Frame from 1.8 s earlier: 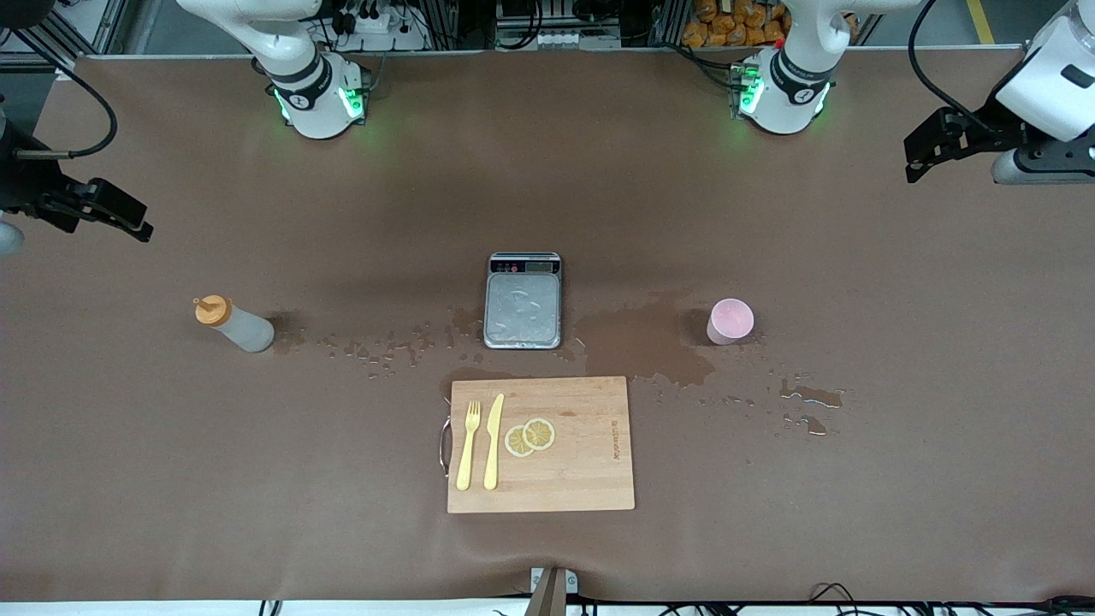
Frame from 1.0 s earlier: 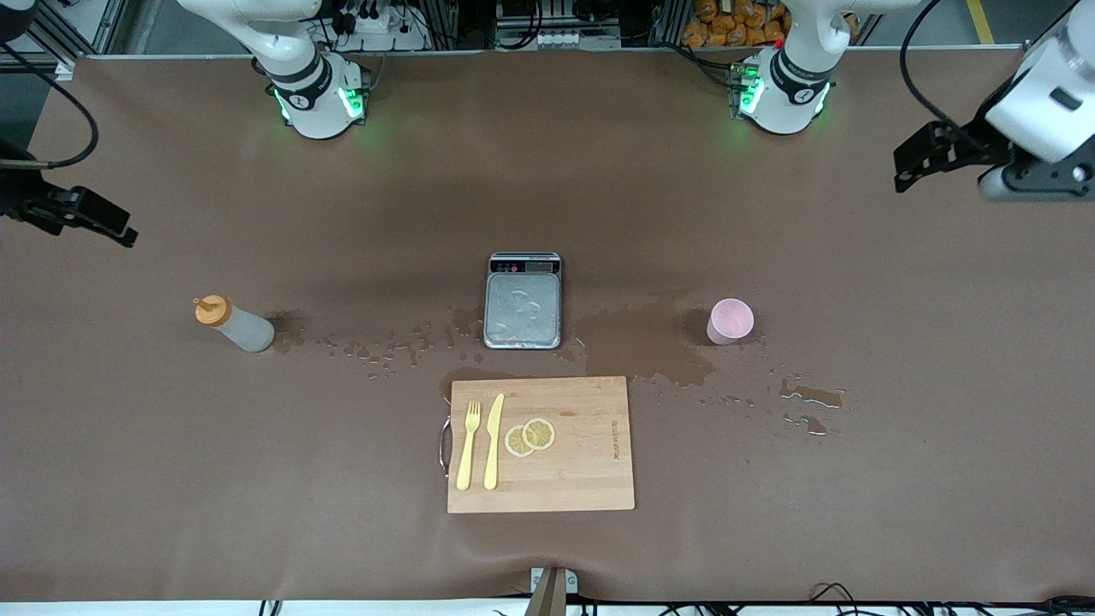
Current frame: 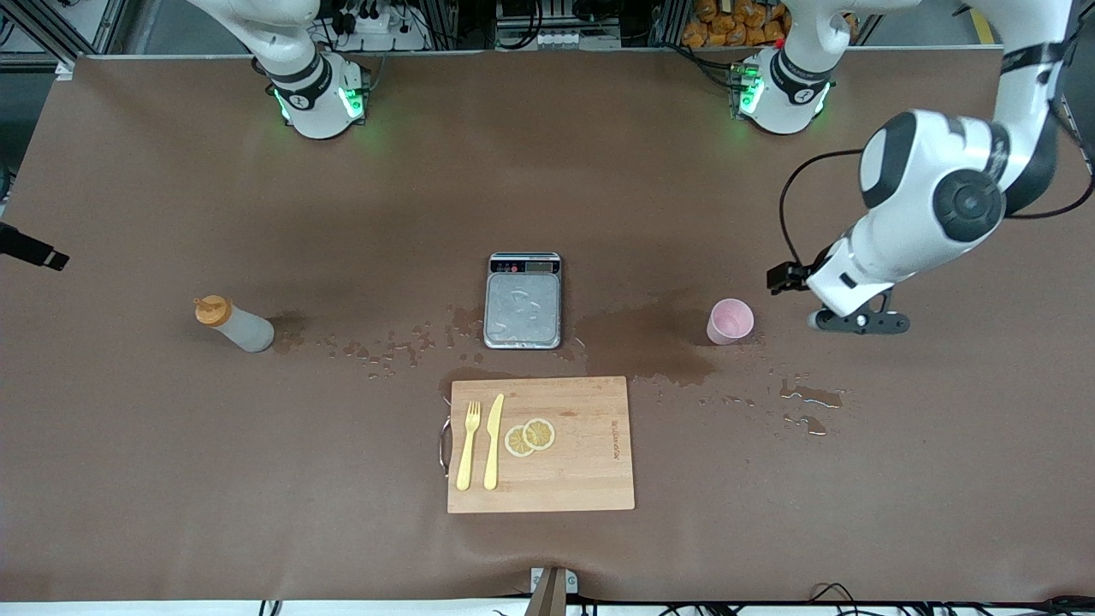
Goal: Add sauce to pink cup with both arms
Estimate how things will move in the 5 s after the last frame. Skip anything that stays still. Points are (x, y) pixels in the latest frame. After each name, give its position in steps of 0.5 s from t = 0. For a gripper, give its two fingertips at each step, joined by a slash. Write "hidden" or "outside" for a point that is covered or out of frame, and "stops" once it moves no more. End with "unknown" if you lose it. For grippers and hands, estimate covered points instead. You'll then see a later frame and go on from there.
pink cup: (731, 322) (731, 322) (729, 322) (727, 321) (726, 322) (709, 322) (656, 308) (571, 281) (517, 272) (520, 285) (520, 296)
robot's left gripper: (776, 289)/(829, 292) (744, 318)/(791, 320) (730, 320)/(775, 324) (733, 320)/(759, 320) (741, 321)/(743, 321) (743, 327)/(745, 327) (680, 308)/(682, 308) (577, 266)/(579, 266) (531, 262)/(533, 262) (535, 276)/(537, 276) (536, 289)/(538, 289)
robot's right gripper: (5, 240)/(62, 263) (13, 237)/(53, 272) (53, 245)/(74, 284) (93, 262)/(102, 301) (128, 276)/(126, 316) (168, 293)/(159, 334) (193, 303)/(180, 345) (209, 307)/(199, 350) (227, 309)/(221, 351) (239, 310)/(234, 351) (245, 317)/(242, 340)

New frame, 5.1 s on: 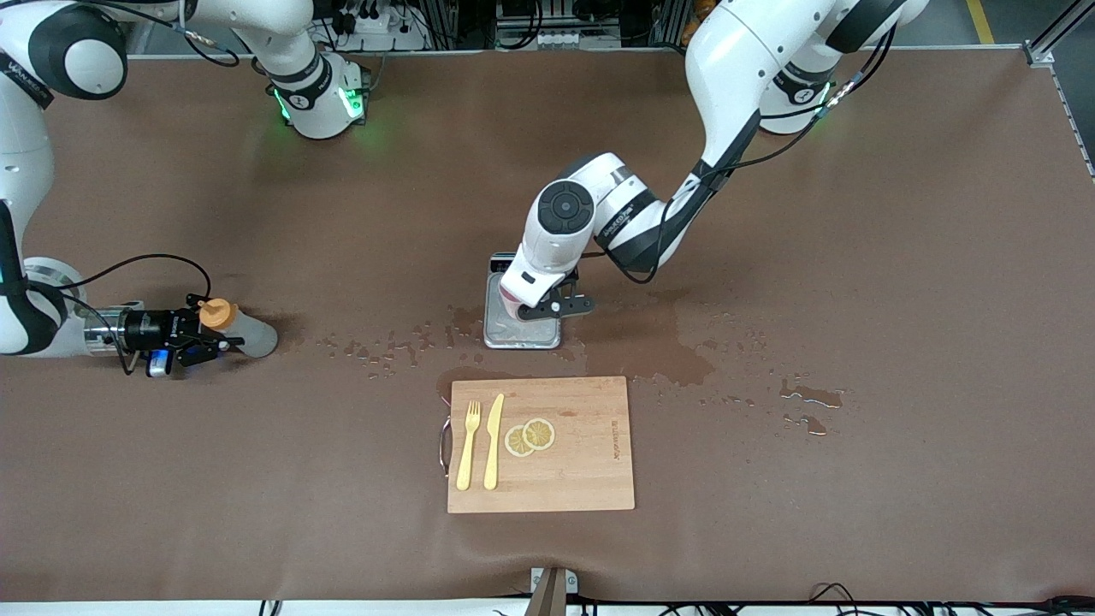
sauce bottle with orange cap: (241, 329) (248, 330) (253, 339) (261, 338) (279, 330) (324, 319) (374, 305) (395, 291) (401, 278) stops
robot's left gripper: (535, 290)/(536, 289) (520, 293)/(546, 290) (530, 307)/(582, 300) (661, 339)/(717, 325) (771, 339)/(832, 329) (810, 340)/(873, 333) (825, 341)/(888, 334) (841, 342)/(904, 337) stops
robot's right gripper: (245, 317)/(242, 339) (252, 319)/(251, 339) (254, 330)/(257, 352) (265, 325)/(272, 348) (275, 315)/(282, 340) (322, 304)/(325, 329) (367, 289)/(366, 314) (384, 273)/(382, 298) (390, 255)/(389, 278) stops

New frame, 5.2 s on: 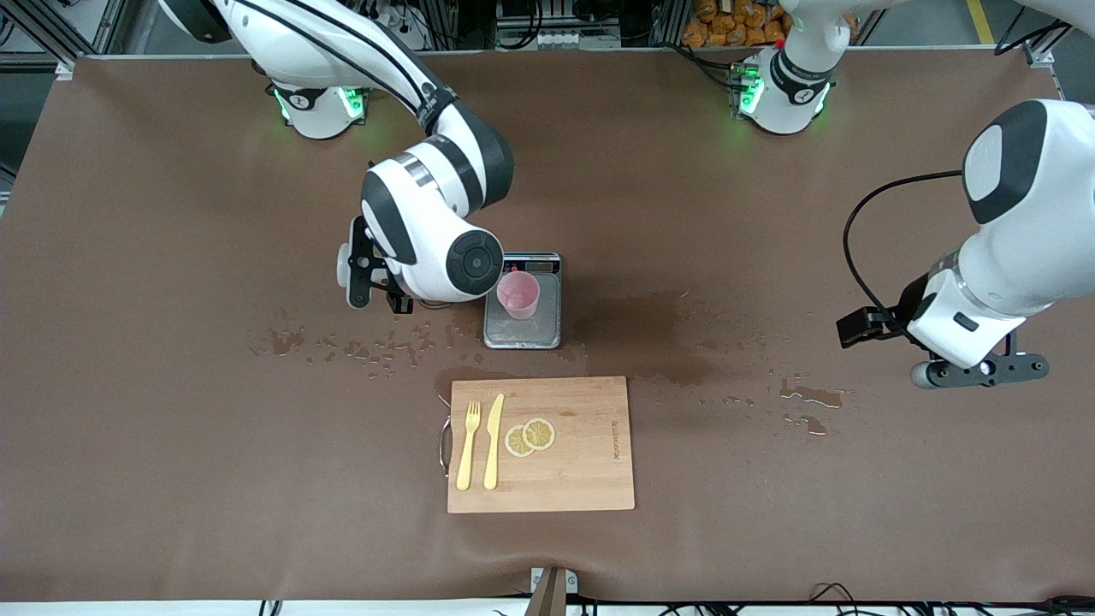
sauce bottle with orange cap: (409, 274) (384, 280) (343, 290) (275, 299) (222, 310) (216, 321) (223, 325) stops
robot's left gripper: (846, 342)/(908, 336) (863, 319)/(929, 317) (879, 269)/(950, 271) (907, 233)/(983, 236) (910, 218)/(985, 221) (915, 212)/(990, 215) stops
robot's right gripper: (388, 258)/(387, 279) (370, 266)/(369, 286) (329, 275)/(332, 297) (288, 285)/(294, 308) (213, 298)/(221, 320) (215, 309)/(222, 330) (224, 312)/(228, 333) (227, 310)/(230, 330) (224, 302)/(230, 339) (194, 314)/(197, 355) (155, 313)/(159, 354)

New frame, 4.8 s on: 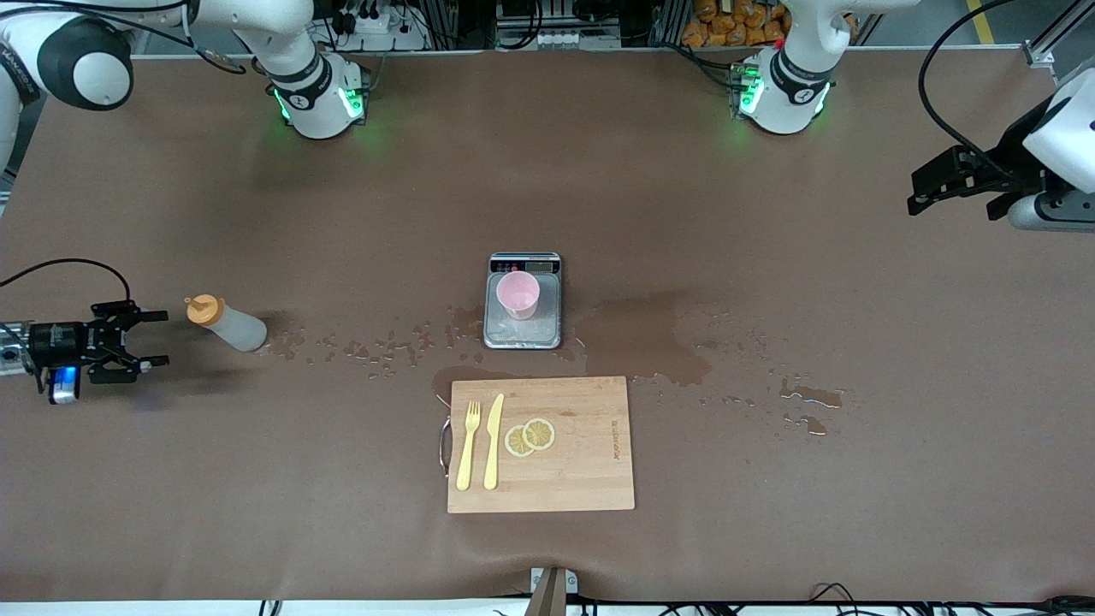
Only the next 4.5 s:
robot's right gripper: (166, 316)/(168, 358) (135, 309)/(145, 349) (105, 290)/(135, 325) (85, 252)/(128, 276) (106, 222)/(153, 242) (139, 204)/(193, 219) (155, 216)/(214, 227) (135, 229)/(197, 241) (110, 230)/(178, 243) (112, 230)/(179, 244)

